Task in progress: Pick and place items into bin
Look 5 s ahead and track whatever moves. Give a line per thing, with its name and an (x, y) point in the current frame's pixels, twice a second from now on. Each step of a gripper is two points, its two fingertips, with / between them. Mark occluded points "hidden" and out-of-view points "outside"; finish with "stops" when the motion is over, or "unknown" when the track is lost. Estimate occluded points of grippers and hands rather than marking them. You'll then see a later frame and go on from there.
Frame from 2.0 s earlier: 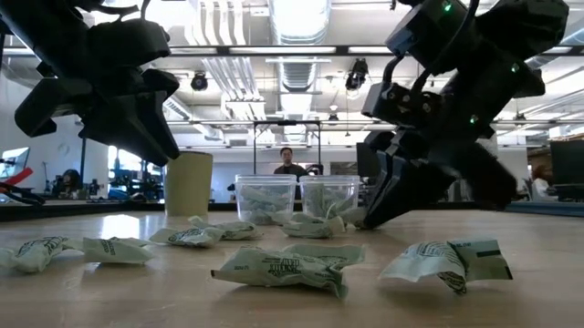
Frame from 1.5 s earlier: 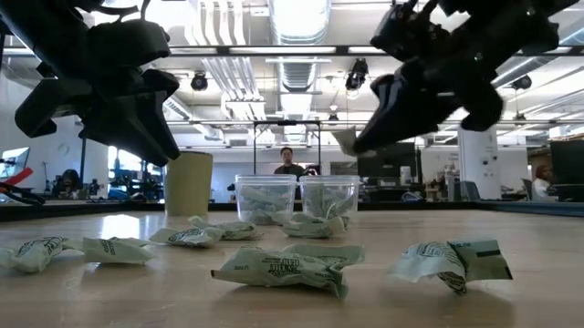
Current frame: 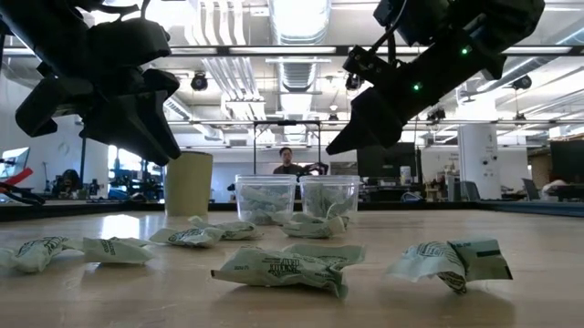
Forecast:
white printed packet: (187, 237) (187, 237) (187, 237) (189, 237) (187, 224) (197, 196) (228, 177) (258, 158) (269, 171) (267, 191) (267, 191)
robot's left gripper: (176, 156)/(167, 161) (171, 145)/(153, 144) (175, 222)/(153, 228) (182, 239)/(160, 247) (170, 243)/(169, 243) (217, 172)/(217, 172) (247, 139)/(247, 139) (251, 149)/(251, 149) (251, 152)/(251, 152) (251, 148)/(252, 156) (245, 146)/(245, 155)

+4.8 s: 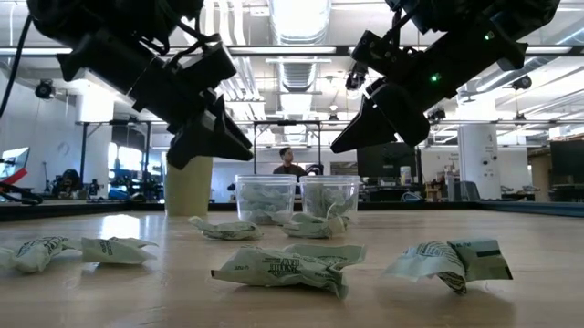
white printed packet: (313, 220) (313, 220) (313, 220) (313, 220) (313, 220) (313, 220) (313, 220) (313, 220) (310, 209) (319, 213) (331, 197)
robot's left gripper: (249, 148)/(250, 157) (229, 137)/(225, 147) (179, 168)/(159, 176) stops
robot's right gripper: (333, 150)/(334, 148) (338, 155)/(335, 154) (337, 169)/(332, 168) (333, 201)/(330, 197) (335, 205)/(329, 197) (335, 205)/(329, 197) (329, 199)/(324, 192) (334, 204)/(328, 197) (333, 223)/(327, 215) (333, 229)/(328, 221) (331, 201)/(331, 201)

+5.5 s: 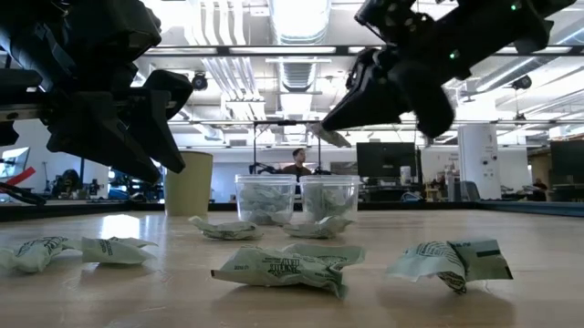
white printed packet: (329, 136) (329, 148) (326, 180) stops
white printed packet: (226, 230) (226, 230) (226, 230) (226, 230) (226, 230) (227, 230) (235, 218) (248, 189) (271, 144) (274, 154) (276, 185)
robot's left gripper: (179, 171)/(160, 178) (179, 171)/(160, 178) (179, 171)/(160, 178) (179, 155)/(155, 160) (207, 198)/(185, 210) (218, 222)/(199, 235) (206, 233)/(205, 234) (225, 202)/(225, 202) (258, 151)/(258, 151) (265, 158)/(265, 158) (261, 161)/(261, 167)
robot's right gripper: (324, 127)/(324, 127) (323, 141)/(323, 141) (327, 148)/(328, 146) (325, 142)/(327, 137) (327, 135)/(328, 131) (329, 135)/(329, 132) (331, 138)/(331, 135) stops

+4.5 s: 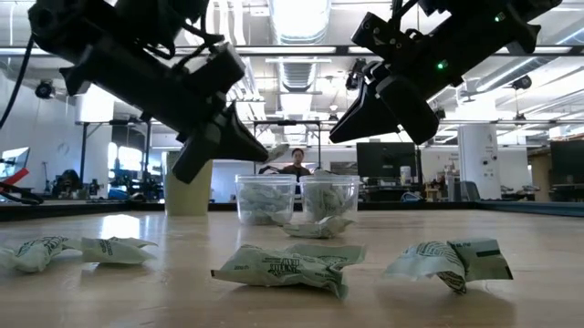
white printed packet: (274, 154) (276, 185) stops
white printed packet: (317, 228) (317, 228) (317, 228) (317, 228) (317, 228) (326, 227) (338, 227) (356, 226) (365, 225) stops
robot's left gripper: (265, 158)/(265, 158) (261, 161)/(261, 167) (252, 156)/(251, 168) (226, 111)/(221, 122) (207, 112)/(199, 123) (205, 116)/(196, 127) stops
robot's right gripper: (332, 140)/(332, 136) (332, 140)/(332, 137) (337, 146)/(334, 145) (326, 164)/(320, 164) (321, 179)/(310, 178) (333, 227)/(319, 220) (349, 239)/(335, 230) (382, 213)/(367, 211) (378, 225)/(363, 220) (363, 216)/(348, 212) (354, 238)/(340, 229)

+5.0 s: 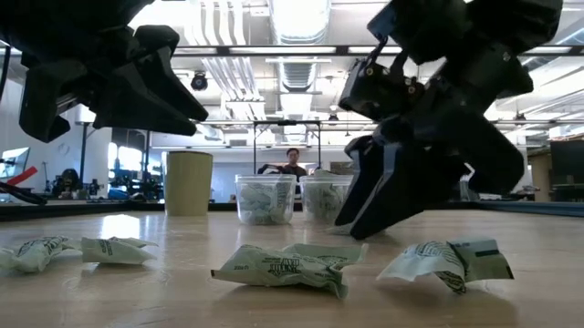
robot's left gripper: (204, 118)/(195, 129) (201, 122)/(192, 134) (201, 122)/(192, 134) (201, 122)/(192, 134) (201, 122)/(192, 134) (202, 123)/(193, 135) (202, 123)/(192, 135) (201, 124)/(191, 136) (147, 146)/(113, 152) (141, 199)/(95, 211) (150, 240)/(103, 258)
robot's right gripper: (354, 238)/(340, 229) (347, 238)/(337, 230) (336, 228)/(336, 228) (307, 188)/(307, 188) (290, 135)/(290, 135) (313, 172)/(313, 172) (317, 173)/(317, 172) (318, 167)/(322, 162) (321, 117)/(323, 114) (327, 122)/(327, 119) (327, 122)/(327, 120)

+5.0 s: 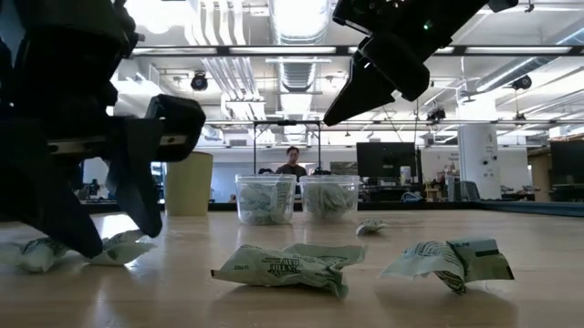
white printed packet: (119, 249) (140, 245) (172, 231) (252, 156) (271, 140) (274, 147) (275, 168) (275, 174) stops
white printed packet: (40, 253) (71, 249) stops
robot's left gripper: (150, 240)/(103, 258) (152, 245)/(134, 252) (172, 233)/(172, 233) (256, 154)/(256, 154) (270, 136)/(270, 136) (270, 147)/(270, 148) (269, 155)/(269, 158) (260, 143)/(259, 154) (199, 124)/(184, 131) (155, 124)/(124, 125) (151, 129)/(120, 130)
robot's right gripper: (327, 122)/(327, 120) (328, 123)/(328, 121) (329, 124)/(329, 122) (329, 125)/(330, 123) (330, 126)/(330, 124) (330, 125)/(330, 124) (330, 125)/(330, 123) (342, 136)/(339, 136) (360, 158)/(356, 159) (376, 181)/(367, 183) (375, 212)/(362, 207)

